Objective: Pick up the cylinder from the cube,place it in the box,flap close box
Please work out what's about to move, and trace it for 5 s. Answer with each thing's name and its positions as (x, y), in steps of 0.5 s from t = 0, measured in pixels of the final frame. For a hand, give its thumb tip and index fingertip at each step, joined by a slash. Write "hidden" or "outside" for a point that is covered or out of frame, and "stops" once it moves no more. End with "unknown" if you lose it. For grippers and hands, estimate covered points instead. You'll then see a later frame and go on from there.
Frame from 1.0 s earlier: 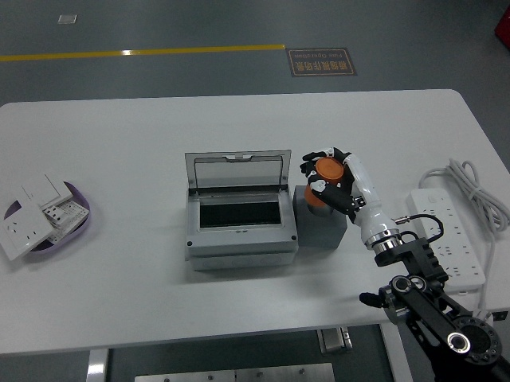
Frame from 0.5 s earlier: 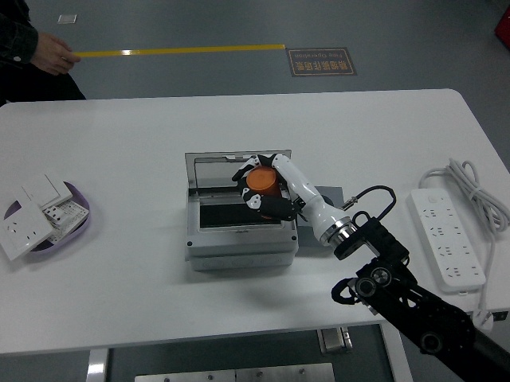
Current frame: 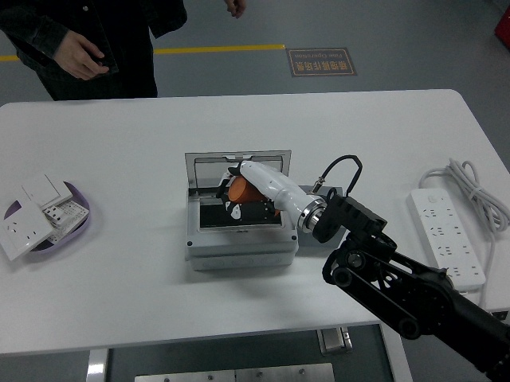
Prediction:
orange cylinder: (254, 196) (255, 197) (262, 197) (272, 195) (267, 197) (269, 208) (268, 208) (250, 216) stops
transparent box flap: (238, 170) (238, 170) (238, 169) (239, 166) (239, 166) (239, 166) (239, 166) (239, 166) (238, 166) (238, 166) (241, 181)
black and white robot hand: (229, 207)/(222, 177) (230, 208)/(223, 178) (237, 209)/(223, 181) (246, 205)/(234, 179) (241, 206)/(226, 184) (237, 210)/(222, 187) (223, 176)/(214, 152) (236, 125)/(231, 99) (249, 146)/(245, 123) (248, 164)/(245, 142) (250, 180)/(245, 157)
human hand on the left: (104, 56)/(108, 70) (159, 88)/(161, 103) (204, 150)/(182, 187) (210, 149)/(189, 189) (213, 147)/(189, 188) (213, 147)/(189, 188) (206, 147)/(189, 187) (206, 146)/(189, 186) (206, 146)/(188, 186) (205, 146)/(188, 186) (204, 152)/(187, 187)
human hand on the right: (230, 12)/(237, 17) (233, 100)/(244, 115) (266, 150)/(297, 177) (262, 146)/(294, 171) (261, 145)/(293, 172) (261, 145)/(293, 173) (264, 212)/(296, 235) (291, 168)/(299, 194) (265, 145)/(292, 186) (267, 145)/(292, 185) (270, 150)/(295, 178)

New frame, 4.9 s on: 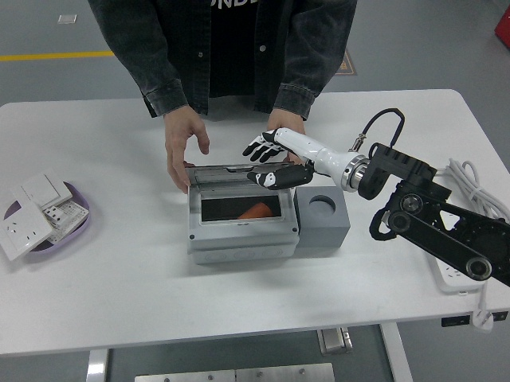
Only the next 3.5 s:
transparent box flap: (241, 175) (242, 204) stops
black and white robot hand: (248, 176)/(244, 153) (257, 197)/(252, 176) (279, 131)/(277, 107) (426, 99)/(423, 68) (481, 80)/(479, 56) (474, 84)/(471, 64) (482, 87)/(481, 71) (508, 99)/(508, 79)
human hand on the left: (206, 153)/(189, 188) (197, 150)/(180, 183) (10, 48)/(14, 70) outside outside outside outside outside
human hand on the right: (269, 149)/(294, 178) (273, 153)/(297, 177) (86, 89)/(92, 103) outside outside outside outside outside

